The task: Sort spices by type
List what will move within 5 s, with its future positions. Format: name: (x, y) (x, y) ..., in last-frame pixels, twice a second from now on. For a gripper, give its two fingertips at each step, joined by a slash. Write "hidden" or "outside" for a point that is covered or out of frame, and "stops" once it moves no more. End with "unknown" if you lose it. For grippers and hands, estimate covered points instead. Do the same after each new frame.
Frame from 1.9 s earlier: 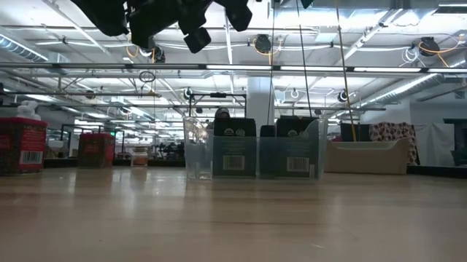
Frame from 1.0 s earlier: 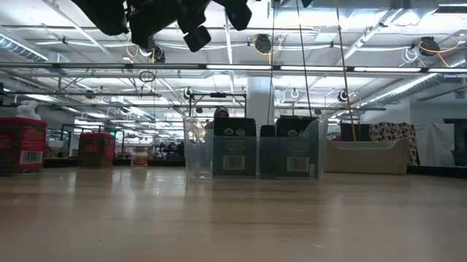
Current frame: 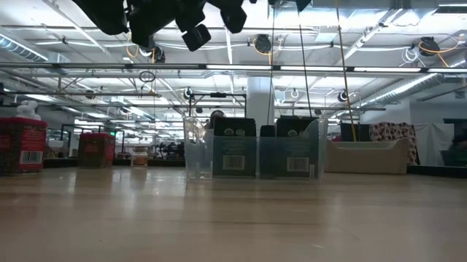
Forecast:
small glass jar of orange spice: hidden hidden hidden (205, 2) (249, 29) (315, 95) (339, 121) (353, 136) (356, 141) (358, 145) (359, 148)
robot's left gripper: outside outside outside (206, 1)/outside (206, 29)/(194, 2) (196, 93)/(195, 75) (197, 79)/(198, 67) stops
robot's right gripper: outside outside outside outside (253, 25)/(254, 35) (307, 88)/(313, 90) (331, 118)/(340, 117) (345, 133)/(355, 131) (353, 144)/(365, 142) (350, 147)/(362, 145) (354, 149)/(366, 148)

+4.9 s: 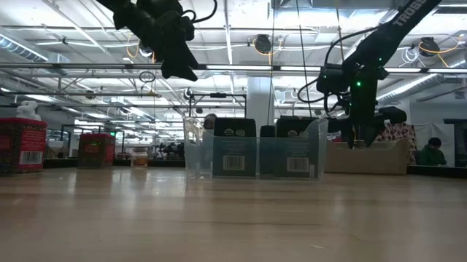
robot's left gripper: (197, 80)/(197, 67) (198, 78)/(198, 65) (198, 78)/(198, 64) (198, 78)/(198, 64) (198, 78)/(198, 64) (201, 76)/(200, 63) (201, 76)/(201, 63) (201, 75)/(201, 62) (198, 78)/(198, 64) (161, 102)/(167, 94) (132, 114)/(144, 111)
robot's right gripper: (352, 147)/(364, 146) (354, 152)/(367, 150) (346, 150)/(366, 149) (336, 138)/(357, 138) (349, 126)/(368, 128) (375, 132)/(376, 132) (402, 148)/(402, 148) (398, 145)/(398, 145) (391, 139)/(391, 139) (315, 87)/(315, 87) (282, 65)/(283, 66)

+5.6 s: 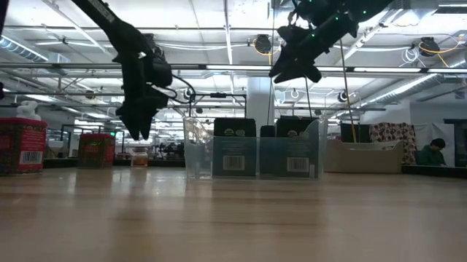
small glass jar of orange spice: (139, 156) (139, 156) (140, 157) (141, 157) (149, 158) (157, 158) (172, 134) (184, 125) (196, 115) (190, 142) (184, 155)
robot's left gripper: (137, 140)/(146, 139) (137, 152)/(146, 155) (132, 165)/(141, 167) (135, 165)/(141, 167) (143, 165)/(149, 166) (152, 165)/(157, 165) (172, 143)/(174, 138) (211, 82)/(209, 70) (205, 112)/(206, 106) (181, 147)/(182, 144) (178, 161)/(179, 161)
robot's right gripper: (269, 76)/(274, 81) (269, 76)/(273, 81) (269, 76)/(273, 81) (269, 77)/(274, 82) (266, 74)/(271, 80) (264, 71)/(268, 77) (261, 68)/(265, 74) (247, 60)/(250, 66) (279, 73)/(283, 80) (278, 74)/(282, 80) (272, 70)/(276, 76)

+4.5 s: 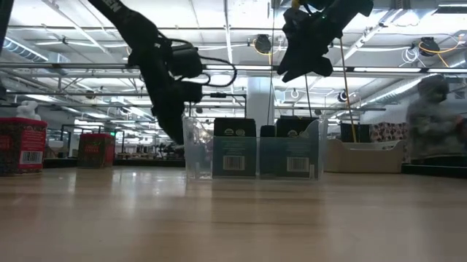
small glass jar of orange spice: (190, 142) (184, 155) (185, 162) stops
robot's left gripper: (181, 147)/(182, 144) (178, 161)/(179, 161) (177, 173)/(178, 174) (177, 173)/(177, 174) (177, 173)/(178, 174) (179, 168)/(180, 167) (183, 150)/(183, 147) (174, 127)/(175, 122) (186, 90)/(189, 77) (175, 59)/(179, 44) (164, 54)/(170, 39)
robot's right gripper: (278, 74)/(282, 80) (272, 70)/(276, 76) (273, 71)/(278, 77) (274, 73)/(278, 78) (274, 75)/(279, 80) (274, 75)/(279, 80) (271, 71)/(275, 76) (256, 38)/(259, 45) outside/(263, 4) (230, 42)/(234, 49) (192, 96)/(201, 104)

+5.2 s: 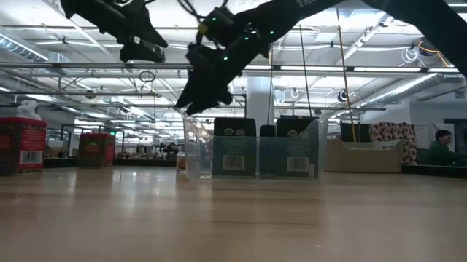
small glass jar of orange spice: (185, 162) (186, 161) (187, 161) (188, 161) (188, 161) (188, 161) (225, 143) (272, 122) (315, 109) (339, 133) (346, 150)
robot's left gripper: (162, 61)/(168, 47) (163, 60)/(167, 46) (164, 60)/(168, 45) (164, 59)/(168, 44) (163, 60)/(167, 45) (164, 59)/(167, 43) (164, 59)/(167, 43) (167, 55)/(170, 39) (169, 54)/(174, 38) (177, 62)/(183, 44) (180, 60)/(186, 42)
robot's right gripper: (178, 106)/(187, 112) (175, 140)/(186, 143) (182, 145)/(194, 147) (181, 147)/(193, 149) (182, 148)/(192, 149) (183, 148)/(191, 149) (176, 120)/(185, 124) (216, 89)/(223, 94) (316, 98)/(324, 99) (330, 126)/(340, 127) (327, 146)/(337, 146)

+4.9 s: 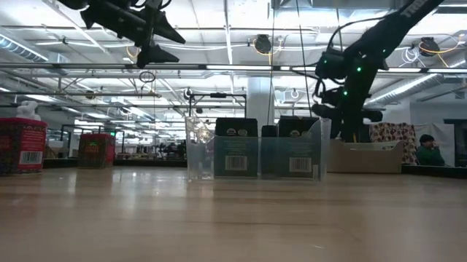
robot's left gripper: (179, 61)/(185, 43) (180, 60)/(186, 42) (180, 60)/(186, 42) (180, 60)/(186, 42) (160, 79)/(166, 60) (65, 73)/(48, 40) outside outside outside outside outside
robot's right gripper: (328, 143)/(338, 143) (325, 153)/(335, 152) (324, 155)/(338, 155) (320, 130)/(334, 132) (298, 89)/(307, 99) (278, 52)/(284, 67) (273, 39)/(276, 56) (257, 15)/(260, 37) outside outside outside

